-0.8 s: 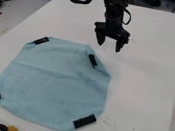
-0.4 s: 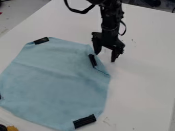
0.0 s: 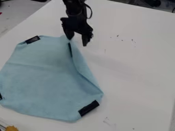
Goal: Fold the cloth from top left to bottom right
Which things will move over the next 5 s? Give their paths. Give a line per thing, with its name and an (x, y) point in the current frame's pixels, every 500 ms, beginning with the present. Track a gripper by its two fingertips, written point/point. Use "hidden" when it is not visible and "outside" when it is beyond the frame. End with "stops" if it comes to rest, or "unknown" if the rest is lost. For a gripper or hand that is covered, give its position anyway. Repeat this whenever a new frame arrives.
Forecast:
light blue cloth with black taped corners: (49, 80) (52, 78) (52, 78) (52, 78) (51, 78) (52, 78) (56, 81) (60, 85) (63, 85) stops
black robot gripper: (70, 40)/(84, 46) (44, 29)/(58, 36) (28, 33)/(40, 40) (28, 39)/(39, 45) (32, 40)/(38, 44) (36, 40)/(39, 41) (52, 40)/(56, 42) (67, 62)/(71, 63) (83, 73)/(90, 75) (91, 71)/(109, 79) (92, 70)/(113, 80)

